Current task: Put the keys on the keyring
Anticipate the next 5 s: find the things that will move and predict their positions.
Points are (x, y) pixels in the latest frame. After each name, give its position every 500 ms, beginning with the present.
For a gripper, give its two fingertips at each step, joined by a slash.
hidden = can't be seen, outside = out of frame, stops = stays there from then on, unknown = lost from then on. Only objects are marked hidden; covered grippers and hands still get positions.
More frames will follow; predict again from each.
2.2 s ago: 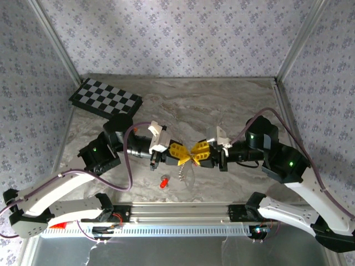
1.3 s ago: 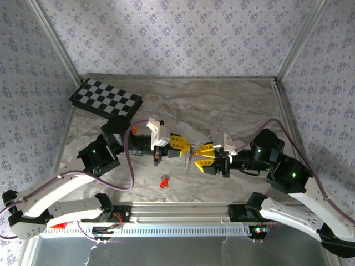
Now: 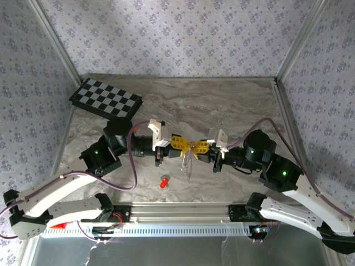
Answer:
metal keyring plate with rings: (188, 163) (188, 160) (188, 157) (189, 154) (194, 154) (191, 154) (189, 154) stops
key with red tag: (194, 146) (191, 145) (190, 144) (192, 142) hidden hidden hidden (194, 178) stops
robot's left gripper: (190, 145)/(190, 145) (185, 144)/(185, 144) (183, 144)/(184, 145) (179, 146)/(183, 153) (165, 145)/(172, 150) (161, 145)/(168, 151) (161, 145)/(168, 150) (163, 144)/(170, 149) (165, 146)/(172, 151) (179, 151)/(183, 155) (184, 154)/(188, 156)
robot's right gripper: (191, 148)/(191, 148) (194, 143)/(194, 143) (191, 142)/(191, 142) (197, 141)/(197, 141) (196, 145)/(196, 145) (200, 155)/(200, 154) (202, 165)/(202, 165) (194, 175)/(194, 175) (191, 176)/(197, 174) (211, 160)/(221, 162) (201, 167)/(209, 167)

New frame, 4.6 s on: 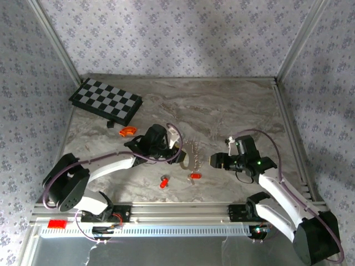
metal keyring plate with rings: (187, 155) (187, 155) (187, 155) (187, 155) (187, 155) (187, 155) (187, 155) (187, 155) (193, 166) (194, 167) (189, 158)
key with red tag: (194, 177) (194, 177) (194, 177) (194, 177) (194, 177) (194, 177) (194, 177) (194, 177) (198, 174) (197, 165) (191, 154)
robot's left gripper: (182, 152)/(186, 155) (183, 154)/(187, 156) (176, 149)/(179, 151) (175, 149)/(179, 151) (175, 148)/(179, 150) (174, 148)/(178, 150) (173, 146)/(176, 148) (172, 146)/(175, 147) (171, 144)/(173, 145) (175, 144)/(176, 146) (177, 142)/(177, 147)
robot's right gripper: (210, 161)/(220, 162) (200, 168)/(208, 167) (195, 160)/(203, 158) (196, 167)/(203, 166) (194, 168)/(200, 166) (194, 169)/(198, 168) (195, 169)/(197, 169) (195, 170)/(196, 170) (195, 157)/(195, 157) (188, 148)/(188, 147) (188, 137)/(188, 137)

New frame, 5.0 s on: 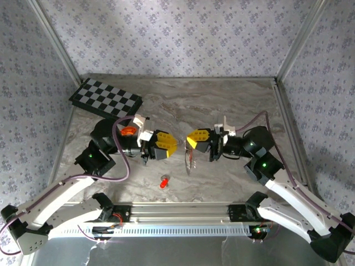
metal keyring plate with rings: (189, 158) (188, 155) (188, 152) (186, 151) (187, 156) (188, 154) (189, 152) (188, 153) (182, 154) (181, 155) (180, 157)
key with red tag: (191, 154) (191, 155) (190, 155) (189, 151) (191, 154) (191, 154) (191, 154) (191, 154) (186, 155) (184, 156) (183, 157)
robot's left gripper: (177, 142)/(177, 147) (182, 141)/(182, 147) (184, 139)/(184, 144) (186, 139)/(186, 142) (187, 138)/(187, 142) (185, 134)/(185, 139) (187, 134)/(188, 140) (188, 139)/(188, 140) (183, 142)/(183, 142) (181, 148)/(181, 148) (181, 149)/(181, 150)
robot's right gripper: (188, 137)/(188, 137) (189, 138)/(189, 138) (190, 139)/(190, 138) (191, 138)/(191, 138) (191, 138)/(191, 138) (191, 139)/(191, 139) (191, 140)/(191, 140) (191, 140)/(191, 140) (194, 144)/(195, 136) (186, 151)/(188, 142) (184, 151)/(186, 145)

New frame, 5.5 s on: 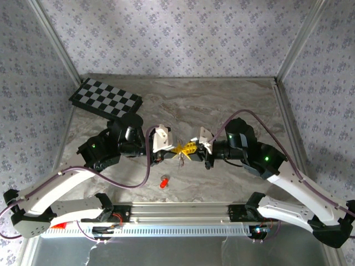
metal keyring plate with rings: (180, 158) (179, 159) (178, 164) (178, 165) (177, 163) (172, 161) (160, 159) (148, 157) (145, 157) (141, 158) (140, 158)
key with red tag: (183, 159) (183, 160) (183, 163) (180, 163) (178, 163) (173, 162) (162, 159) (151, 156) (148, 156) (144, 155) (144, 155)
robot's left gripper: (181, 149)/(181, 149) (177, 147)/(178, 154) (178, 143)/(179, 151) (179, 147)/(180, 150) (179, 149)/(179, 149) (174, 146)/(174, 146) (160, 143)/(160, 143) (146, 144)/(146, 144) (135, 145)/(135, 145) stops
robot's right gripper: (183, 151)/(183, 151) (184, 150)/(184, 149) (181, 150)/(181, 150) (181, 151)/(181, 151) (181, 151)/(181, 151) (183, 159)/(188, 137) (182, 158)/(191, 145) (171, 172)/(180, 161) (162, 182)/(168, 172) (164, 182)/(168, 174) (164, 179)/(165, 177)

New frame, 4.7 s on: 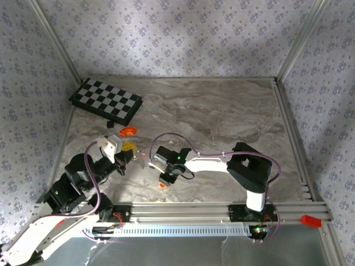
metal keyring plate with rings: (140, 158) (141, 157) (147, 159) (154, 160) (161, 162) (168, 162) (171, 162) (173, 163) stops
key with red tag: (143, 155) (144, 156) (150, 157) (157, 160) (164, 162) (172, 163) (174, 163) (176, 162) stops
second key with red tag: (164, 182) (164, 182) (170, 176) (177, 167) (184, 158) (183, 157) (181, 158) stops
robot's left gripper: (134, 144)/(134, 144) (134, 144)/(134, 145) (135, 145)/(135, 145) (143, 146)/(143, 146) (157, 150)/(157, 150) (168, 150)/(168, 150) (170, 151)/(171, 151) stops
robot's right gripper: (164, 180)/(167, 175) (164, 178)/(165, 177) (172, 176)/(172, 176) (183, 169)/(183, 169) (187, 154)/(187, 154) (185, 152)/(185, 152) (183, 154)/(183, 153) (180, 153)/(180, 153) stops

